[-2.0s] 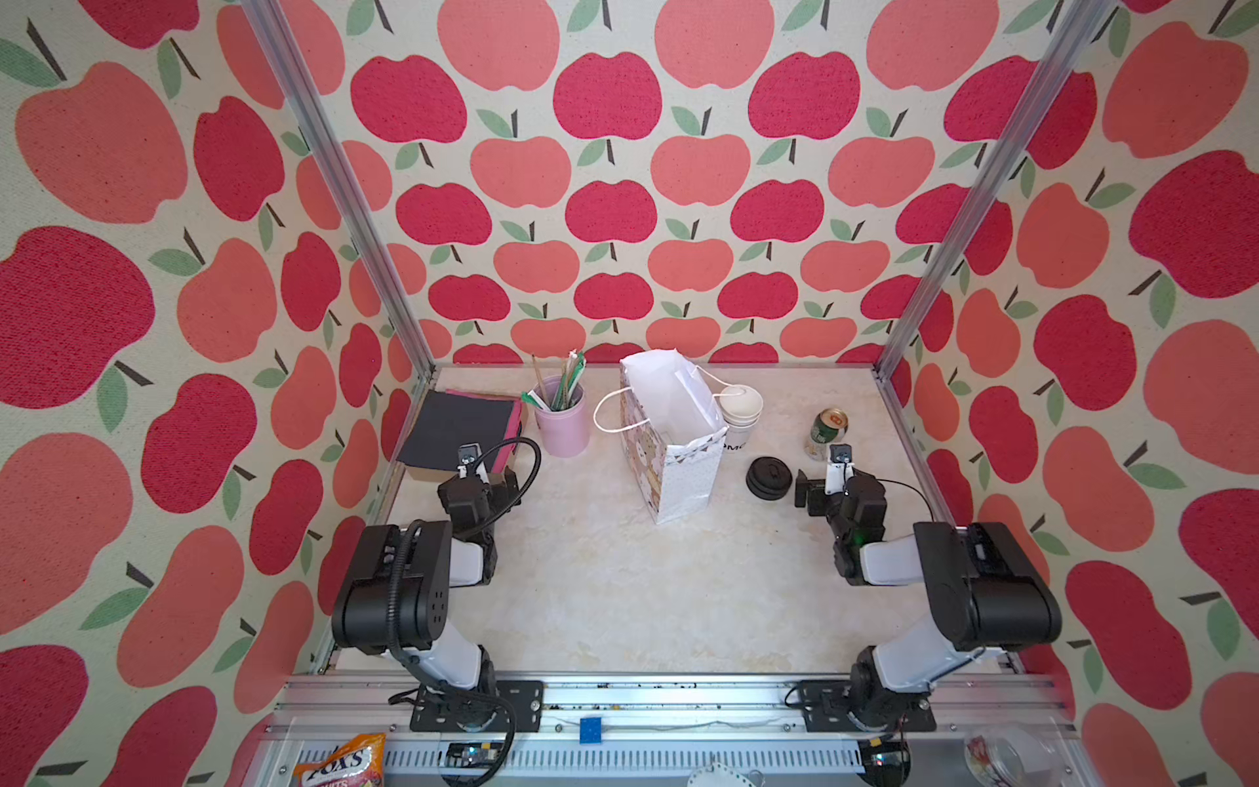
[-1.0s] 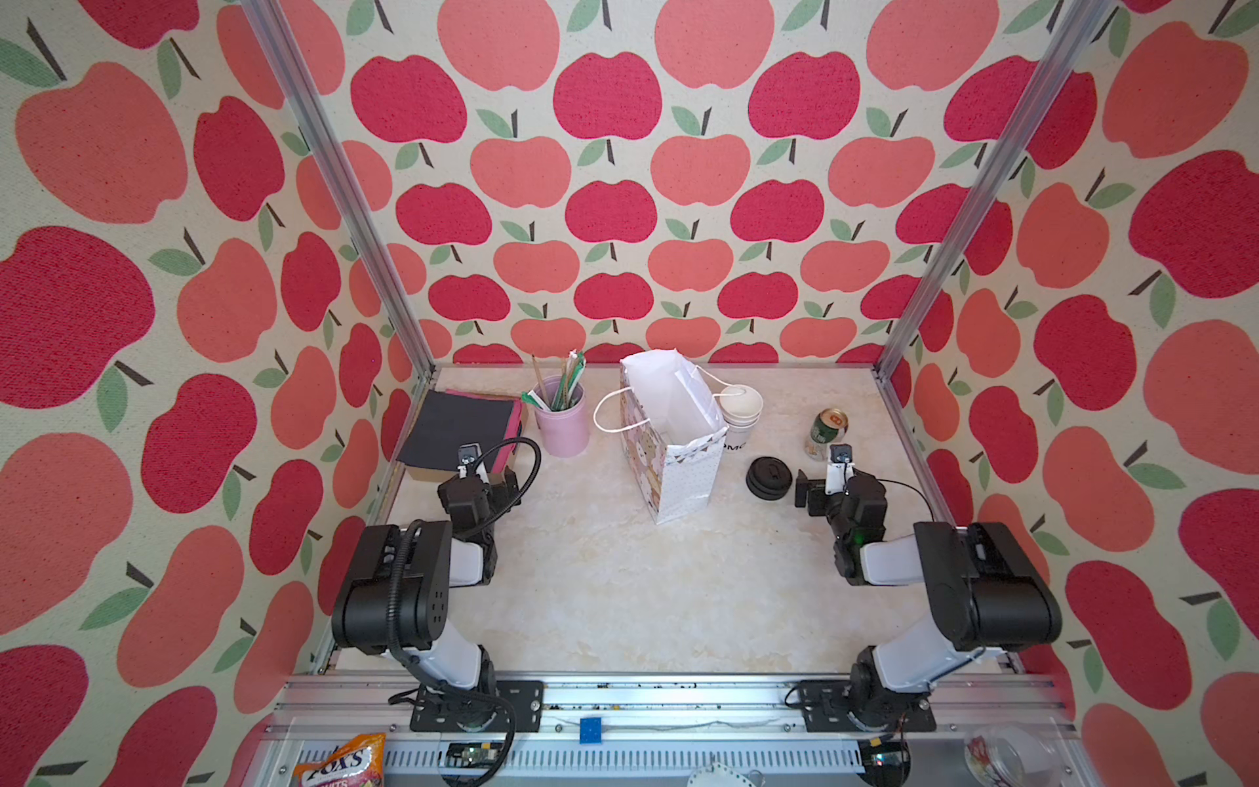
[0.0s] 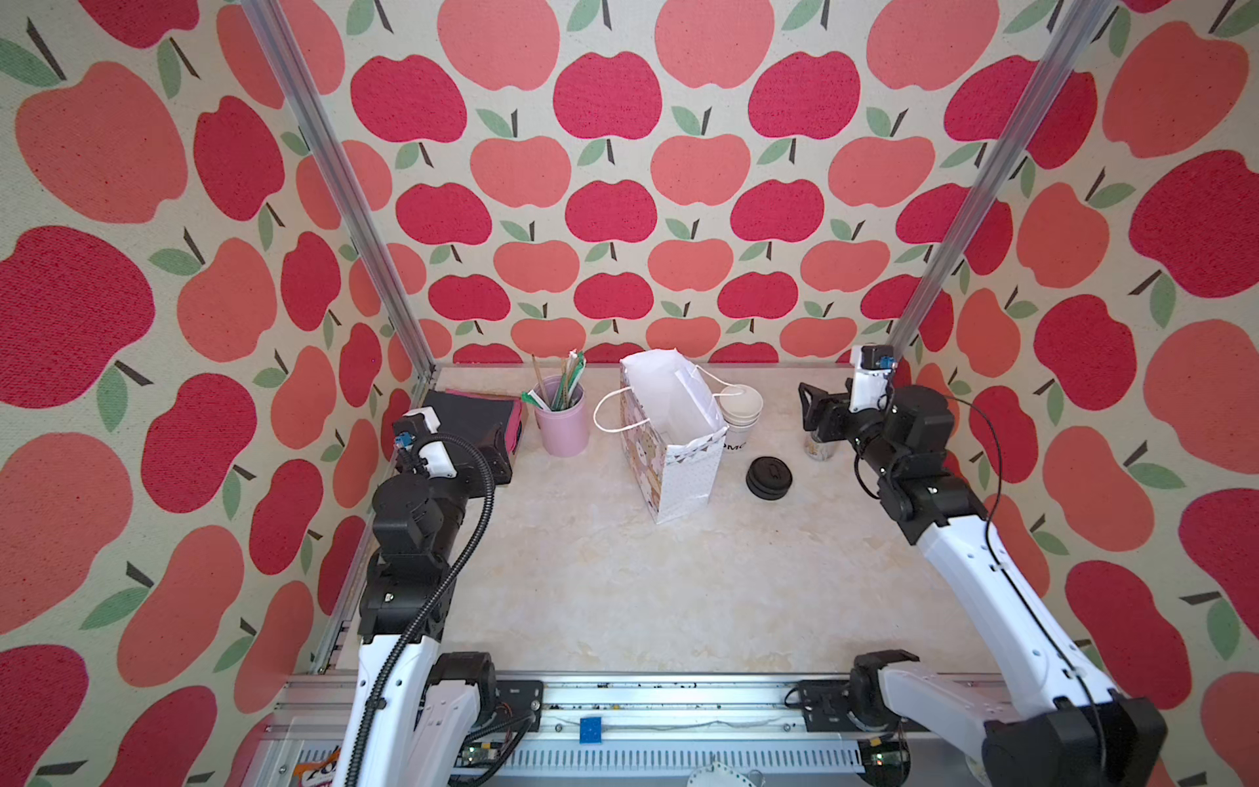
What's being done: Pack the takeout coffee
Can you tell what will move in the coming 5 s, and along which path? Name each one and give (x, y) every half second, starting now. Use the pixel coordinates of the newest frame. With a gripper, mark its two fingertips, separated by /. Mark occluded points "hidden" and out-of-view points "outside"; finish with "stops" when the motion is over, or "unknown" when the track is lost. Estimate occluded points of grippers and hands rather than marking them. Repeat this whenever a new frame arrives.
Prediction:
left gripper: (447, 445)/(504, 445) (501, 487)/(547, 490) (518, 506)/(562, 512) stops
right gripper: (801, 386)/(850, 382) (768, 403)/(789, 386) (758, 403)/(766, 383) (757, 400)/(761, 387) (759, 394)/(761, 388) (763, 395)/(765, 389) (761, 410)/(765, 400) (759, 411)/(769, 391) (743, 413)/(755, 394) (737, 421)/(748, 406) (733, 427)/(742, 417)

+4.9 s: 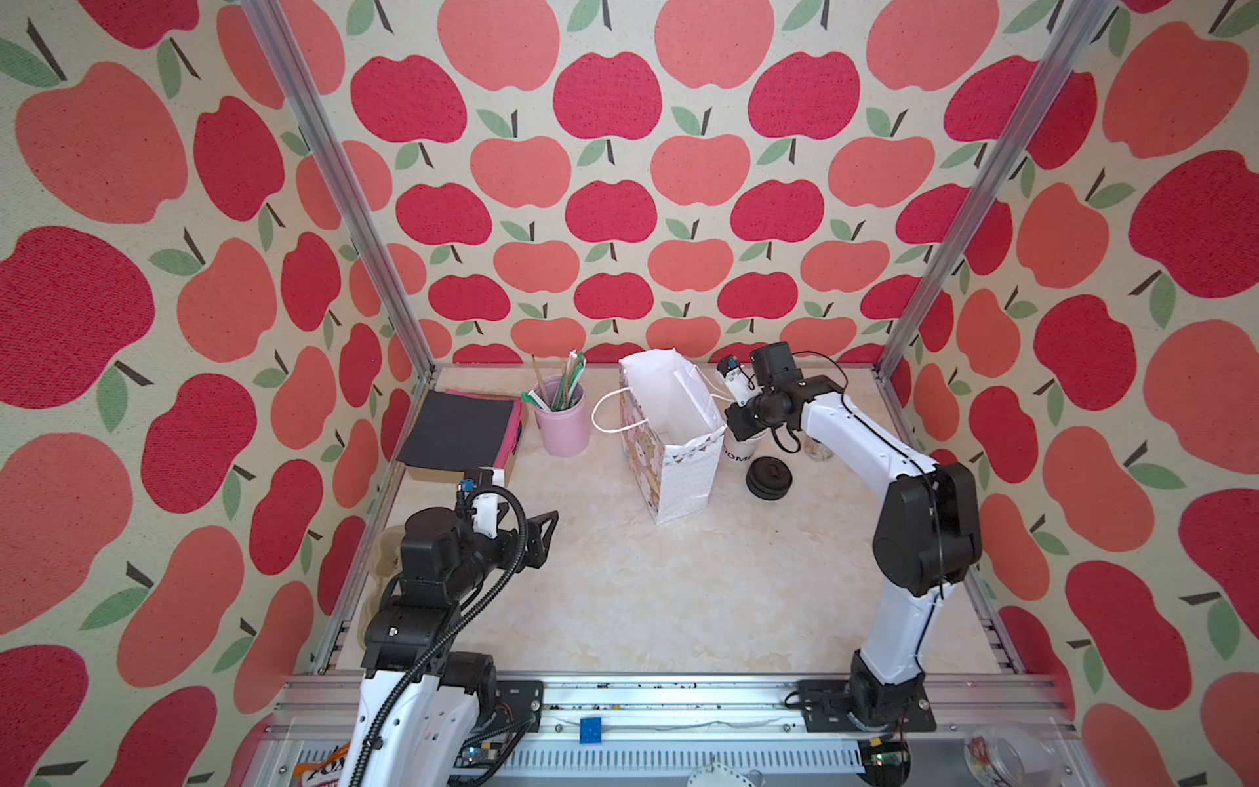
white paper cup: (744, 425) (749, 427) (765, 401) (763, 464) (722, 539) (694, 557) (690, 559) (689, 563) (689, 564) (691, 559) (696, 536)
white paper cup: (742, 431) (748, 435) (763, 409) (759, 472) (720, 545) (694, 561) (690, 563) (688, 567) (688, 568) (690, 564) (690, 558)
left gripper: (519, 508)/(559, 512) (519, 508)/(559, 512) (519, 508)/(559, 512) (529, 508)/(570, 517) (588, 535)/(622, 541) (647, 555)/(669, 567) (648, 549)/(669, 559) (654, 549)/(675, 562) (659, 548)/(678, 563) (665, 546)/(681, 563) (667, 539)/(683, 553)
right gripper: (732, 427)/(742, 417) (742, 425)/(746, 419) (761, 403)/(765, 397) (761, 470)/(765, 464) (724, 545)/(728, 539) (696, 569)/(700, 563) (694, 571)/(698, 565) (692, 575)/(696, 569) (690, 576)/(694, 571) (693, 573)/(697, 567) (701, 552)/(705, 547)

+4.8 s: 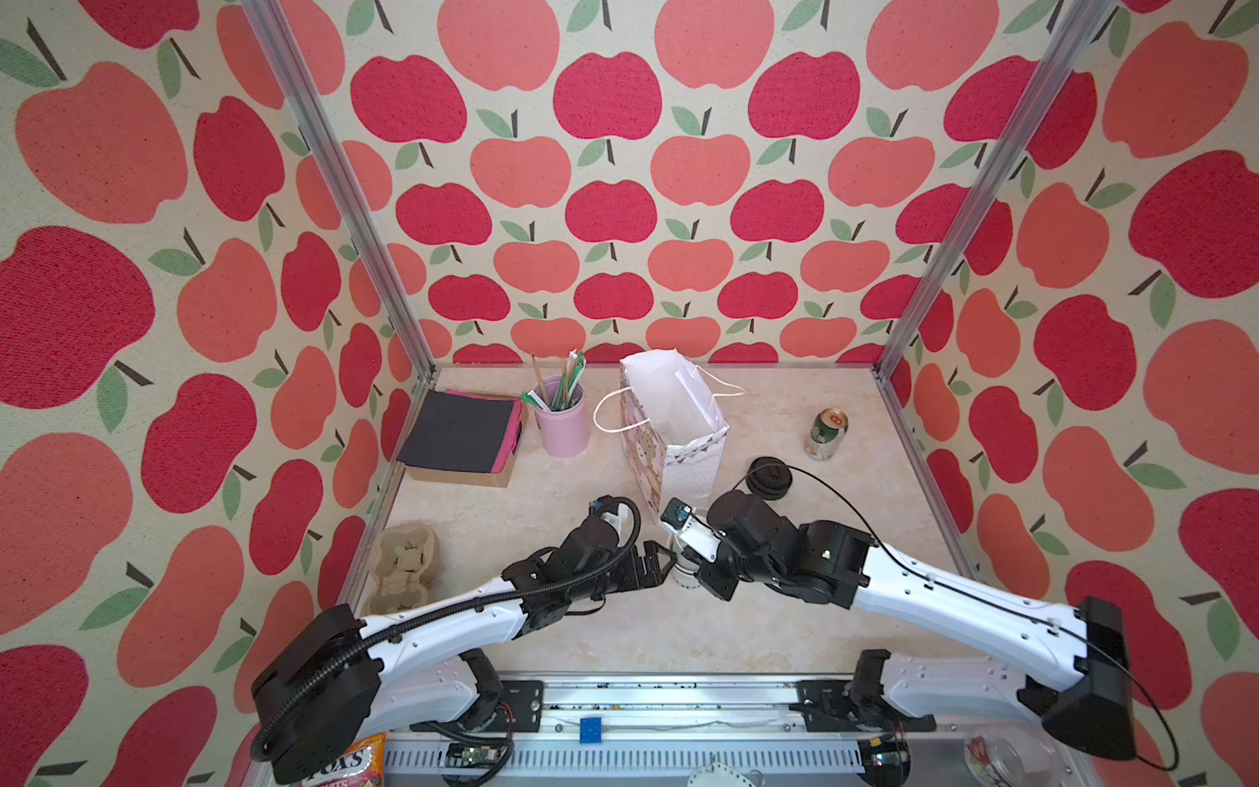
white paper cup: (692, 553) (702, 512) (675, 512) (643, 545) (617, 574) stops
left gripper: (667, 545)/(683, 561) (667, 531)/(685, 541) (563, 510)/(598, 506) (542, 511)/(578, 510) (525, 512)/(563, 514) (525, 512)/(563, 514) (525, 512)/(564, 515) (527, 509)/(570, 517) stops
right gripper: (696, 567)/(700, 561) (708, 531)/(712, 525) (681, 531)/(685, 525) (647, 565)/(651, 559) (619, 594)/(623, 588) (615, 601)/(622, 593) (614, 599)/(635, 576) (656, 572)/(678, 546) (685, 555)/(704, 528) (676, 559)/(694, 536) (670, 559)/(682, 544)

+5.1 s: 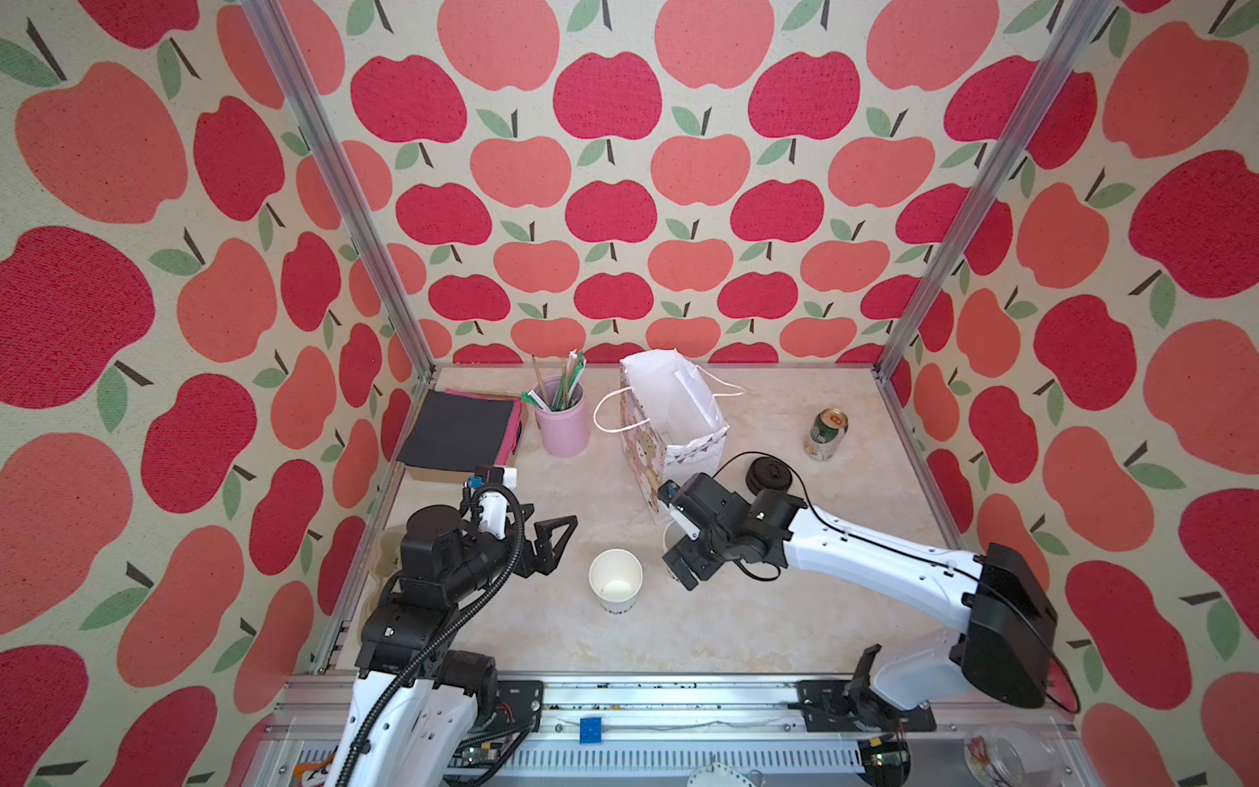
white paper cup: (687, 549) (685, 546) (715, 530) (764, 499) (769, 447) (772, 413) stops
right gripper: (669, 559)/(681, 545) (669, 553)/(677, 545) (700, 536)/(706, 530) (752, 504)/(758, 498) (759, 447)/(764, 441) (760, 410)/(765, 402) (752, 411)/(758, 399) (749, 409)/(756, 390) (755, 412)/(761, 385) (757, 468)/(759, 441) (756, 478)/(759, 450)

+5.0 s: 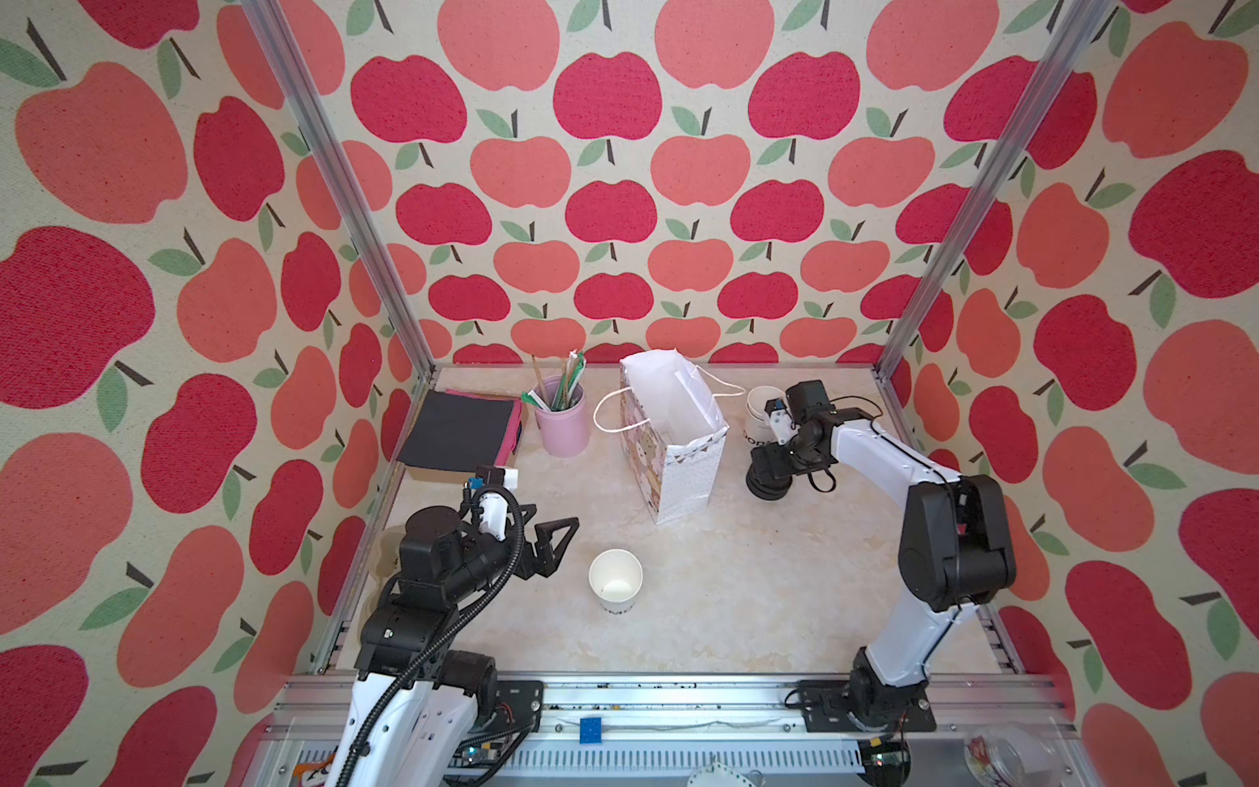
black cup lid: (769, 474) (769, 474) (769, 473) (770, 470) (779, 462) (786, 467) (839, 465) (880, 468) (894, 474) (903, 480) (903, 483)
right gripper: (755, 478)/(759, 451) (755, 478)/(761, 457) (756, 476)/(762, 460) (758, 472)/(764, 460) (766, 462)/(772, 451) (772, 468)/(776, 456) (820, 469)/(824, 457) (860, 471)/(864, 461) (877, 475)/(881, 465) (889, 478)/(893, 468) (889, 485)/(893, 475)

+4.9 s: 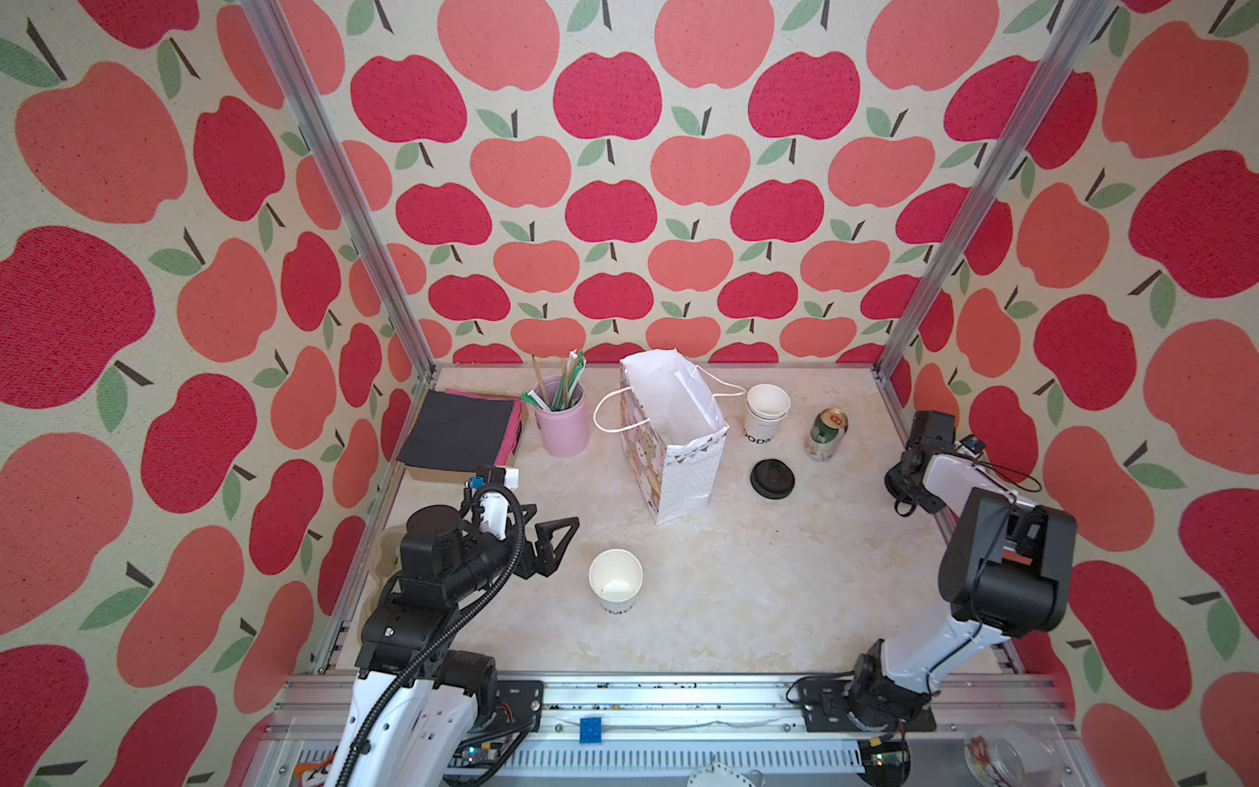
black cup lid: (903, 482) (903, 484) (903, 484) (903, 484) (903, 483) (903, 482) (905, 480) (887, 479) (868, 477) (860, 471) (860, 466)
right gripper: (889, 484)/(893, 474) (889, 486)/(893, 476) (888, 486)/(893, 475) (888, 486)/(893, 474) (888, 485)/(894, 473) (889, 484)/(895, 472) (891, 482)/(895, 470) (880, 485)/(888, 470) (867, 488)/(881, 470) (861, 494)/(881, 472) (856, 477)/(876, 452)

